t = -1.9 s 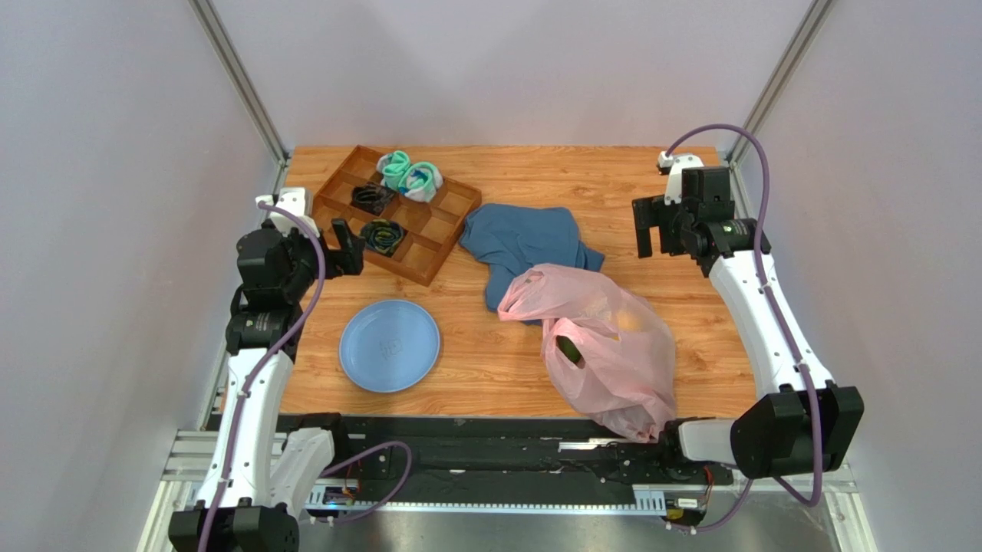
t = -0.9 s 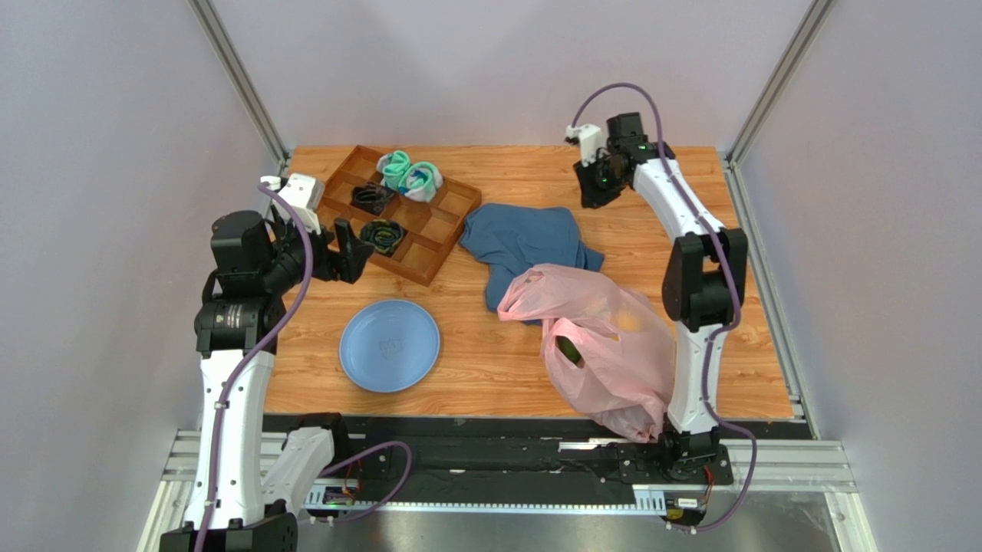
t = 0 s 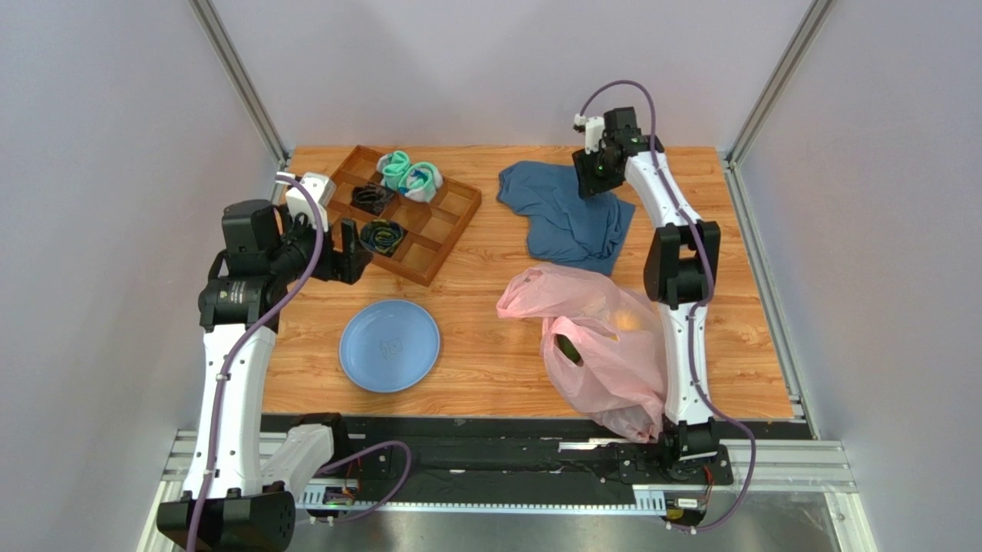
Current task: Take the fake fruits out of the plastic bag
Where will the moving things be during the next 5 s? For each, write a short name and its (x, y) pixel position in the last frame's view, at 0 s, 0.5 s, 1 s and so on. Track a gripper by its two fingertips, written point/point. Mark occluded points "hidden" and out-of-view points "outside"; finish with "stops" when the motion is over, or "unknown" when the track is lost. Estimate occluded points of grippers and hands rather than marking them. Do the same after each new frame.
pink plastic bag: (601, 347) (601, 347) (601, 347) (601, 348) (604, 347) (622, 261) (647, 168) (620, 255) (625, 271) stops
dark green avocado: (571, 351) (571, 351) (571, 351) hidden hidden hidden (620, 178) (614, 291) (605, 308) stops
round yellow fruit: (601, 317) (601, 317) hidden (603, 331) (585, 317) hidden (628, 163) (594, 257) (585, 269) stops
yellow pear: (628, 319) (628, 319) hidden hidden hidden hidden (632, 141) (626, 255) (616, 275) stops
robot's left gripper: (335, 243)/(372, 254) (428, 265)/(452, 296) (476, 272)/(489, 315) (503, 290)/(509, 328) (511, 298)/(511, 298) (561, 158)/(561, 158) (570, 178)/(570, 178) (543, 246)/(562, 267) (317, 261)/(354, 265) (320, 326)/(348, 325) (366, 336)/(370, 337)
robot's right gripper: (582, 194)/(595, 190) (623, 225)/(666, 170) (595, 330)/(613, 282) (586, 359)/(593, 307) (562, 328)/(562, 322) (684, 144)/(684, 144) (738, 152)/(738, 151) (683, 309)/(722, 270) (657, 256)/(699, 217) (613, 248)/(645, 204) (604, 253)/(635, 210)

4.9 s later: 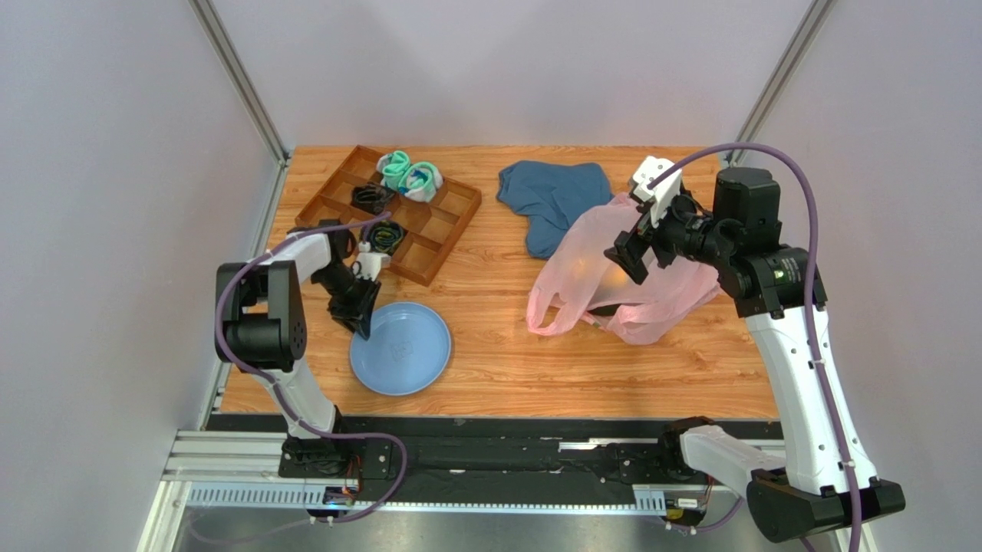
pink plastic bag: (626, 271) (626, 271) (626, 272) (624, 272) (626, 274) (633, 277) (641, 282) (644, 287) (643, 286) (642, 283) (638, 279)
blue plate: (400, 348) (449, 354) (507, 366) (515, 371) stops
robot's left gripper: (361, 335)/(368, 336) (414, 334)/(414, 334) (469, 339)/(482, 346) (489, 259)/(500, 296) (553, 305)/(550, 342) (546, 318)/(546, 318) (574, 255)/(574, 255) (582, 248)/(582, 248) (574, 245)/(574, 245) (570, 249)/(570, 249) (563, 236)/(563, 236)
robot's right gripper: (606, 252)/(637, 209) (598, 259)/(628, 215) (604, 284)/(633, 242) (612, 295)/(633, 271) (625, 324)/(641, 310) (634, 335)/(647, 321) (653, 346)/(662, 335) (635, 296)/(644, 280) (611, 317)/(619, 290) (618, 323)/(621, 300) (619, 298)/(627, 269)

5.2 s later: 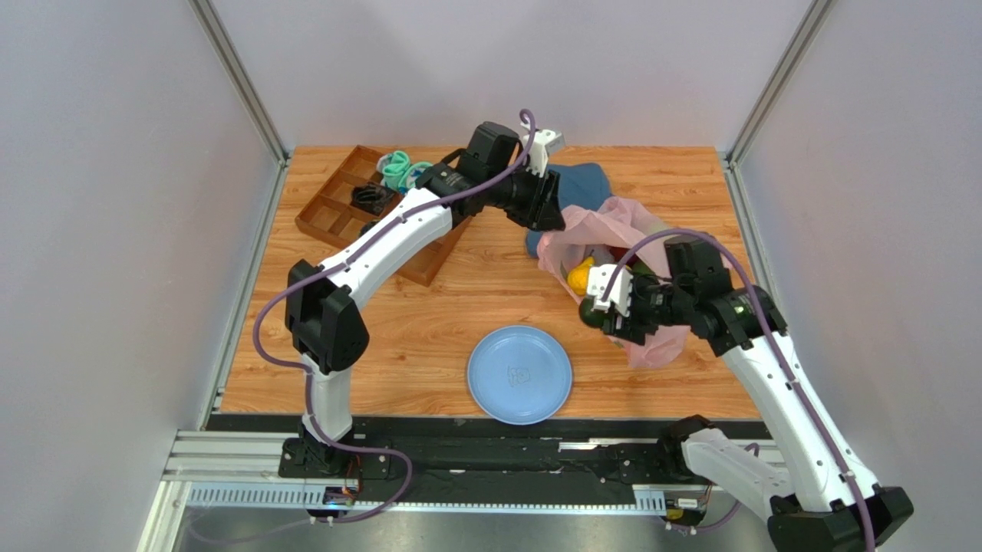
dark green avocado: (595, 313) (518, 343) (494, 347) stops
round yellow fruit: (583, 278) hidden hidden hidden hidden hidden hidden (583, 274) (582, 270) (593, 270) (566, 295)
robot's left gripper: (552, 218)/(564, 225) (462, 176)/(486, 181) (438, 202)/(462, 210) (436, 188)/(460, 197) (469, 222)/(487, 245) (525, 287)/(529, 323) (545, 316)/(545, 316) (561, 270)/(561, 270) (565, 276)/(565, 276) (564, 274)/(564, 274) (520, 225)/(540, 239)
robot's right gripper: (602, 327)/(605, 297) (529, 356)/(523, 328) (497, 363)/(491, 338) (505, 355)/(499, 308) (563, 330)/(569, 283) (598, 328)/(610, 307) (607, 331)/(620, 317) (607, 306)/(631, 289) (600, 281)/(628, 266) (596, 261)/(622, 240) (547, 317)/(556, 285)

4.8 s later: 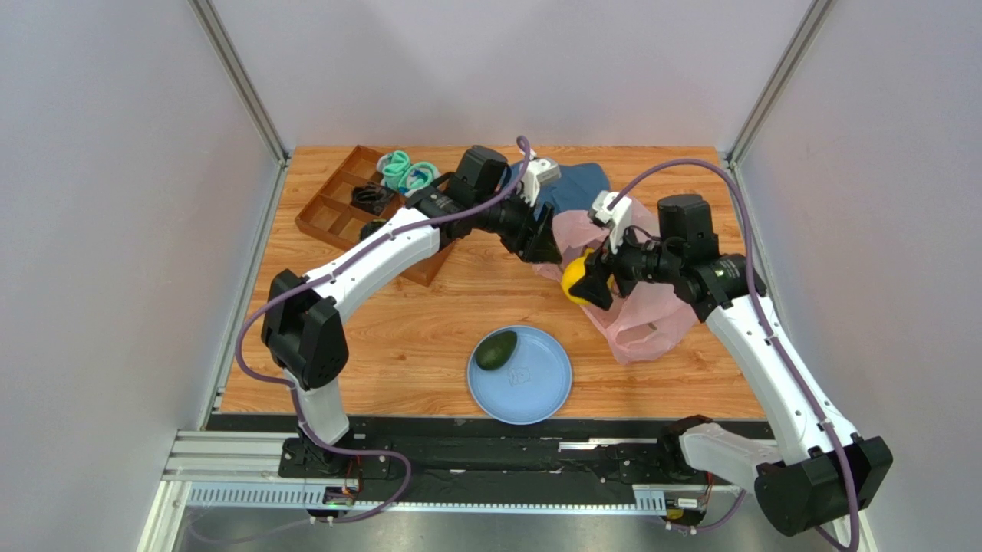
round yellow fruit: (580, 281) (534, 328) (532, 336) (532, 346) stops
yellow pear: hidden hidden hidden hidden hidden hidden (605, 271) (603, 277) (606, 270) (591, 274) (557, 309)
robot's left gripper: (547, 245)/(561, 259) (459, 205)/(482, 219) (441, 219)/(465, 234) (448, 223)/(470, 237) (494, 262)/(510, 297) (513, 287)/(522, 306) (550, 276)/(550, 276) (549, 279)/(549, 279) (554, 279)/(554, 279) (560, 269)/(560, 269) (500, 217)/(520, 231)
robot's right gripper: (570, 290)/(587, 263) (526, 337)/(533, 310) (523, 345)/(530, 320) (528, 348)/(540, 311) (568, 323)/(590, 294) (591, 312)/(613, 297) (591, 287)/(621, 268) (587, 278)/(615, 261) (591, 265)/(607, 253) (580, 275)/(593, 263) (547, 293)/(553, 274)

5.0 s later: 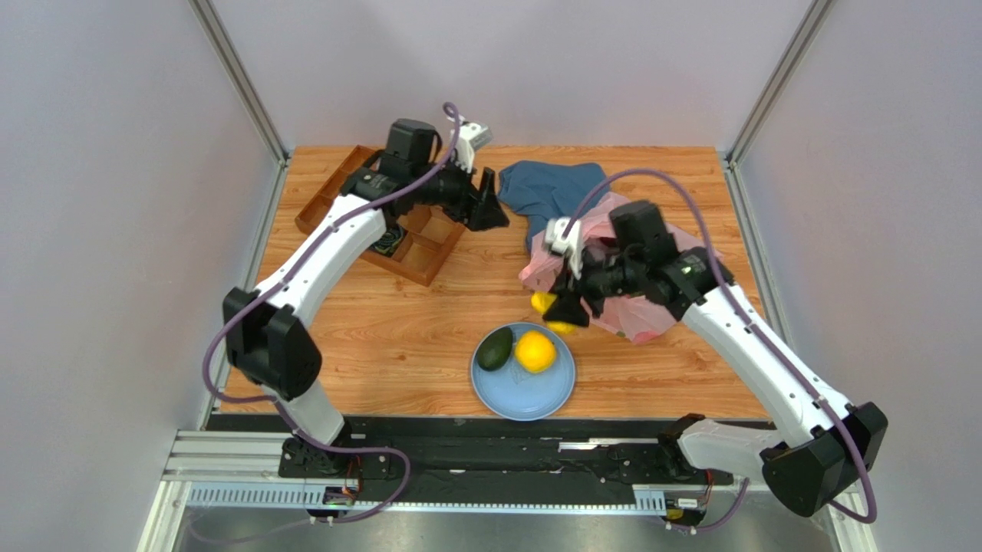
yellow pear: (554, 313) (552, 375) (546, 381) stops
green lime: hidden (648, 285) (648, 285) hidden hidden hidden hidden (639, 278) (626, 284) stops
robot's left gripper: (490, 208)/(511, 223) (461, 236)/(483, 254) (456, 238)/(478, 255) (483, 242)/(504, 266) (544, 280)/(545, 282) (550, 254)/(564, 286) (594, 268)/(601, 282) (563, 225)/(563, 225) (562, 281)/(562, 281) (569, 277)/(569, 277) (568, 275)/(568, 275)
robot's right gripper: (545, 316)/(549, 296) (559, 390)/(554, 369) (566, 397)/(549, 351) (577, 328)/(591, 282) (624, 323)/(660, 294) (623, 323)/(661, 297) (623, 315)/(665, 296) (650, 274)/(691, 268) (652, 302)/(688, 291) (611, 283)/(633, 266) (675, 360)/(675, 359)

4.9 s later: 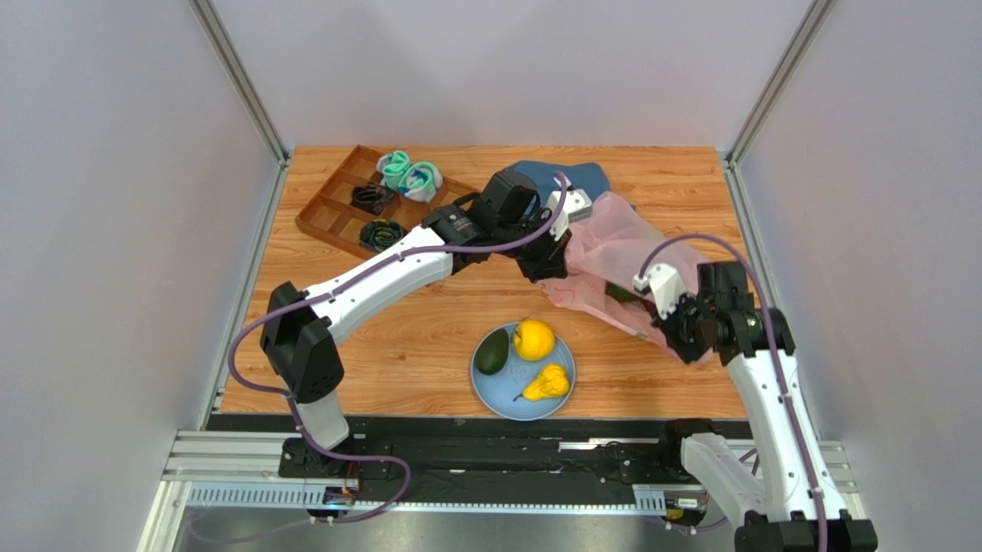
pink plastic bag: (629, 274) (638, 300) (641, 302) (639, 296) (634, 285) (630, 277) (629, 282) (629, 274) (632, 270) (632, 270) (626, 282)
green lime: (621, 290) hidden hidden hidden hidden hidden hidden hidden (511, 388) (505, 391) (505, 394)
dark red fruit: hidden hidden hidden (663, 308) hidden hidden hidden hidden (621, 271) (621, 271) hidden
robot's left gripper: (568, 275)/(568, 275) (570, 275)/(570, 275) (568, 271)/(568, 271) (564, 259)/(564, 259) (563, 264)/(563, 264) (564, 266)/(564, 266) (565, 267)/(565, 267) (520, 225)/(539, 239) (471, 211)/(492, 224) (464, 214)/(487, 228) (492, 227)/(515, 253)
robot's right gripper: (670, 344)/(670, 344) (674, 361)/(707, 324) (631, 306)/(641, 288) (623, 326)/(624, 324) (627, 297)/(644, 277) (622, 309)/(652, 284) (618, 284)/(644, 260) (560, 360)/(560, 319) (515, 398)/(498, 362) (518, 387)/(496, 339) (581, 321)/(601, 283)

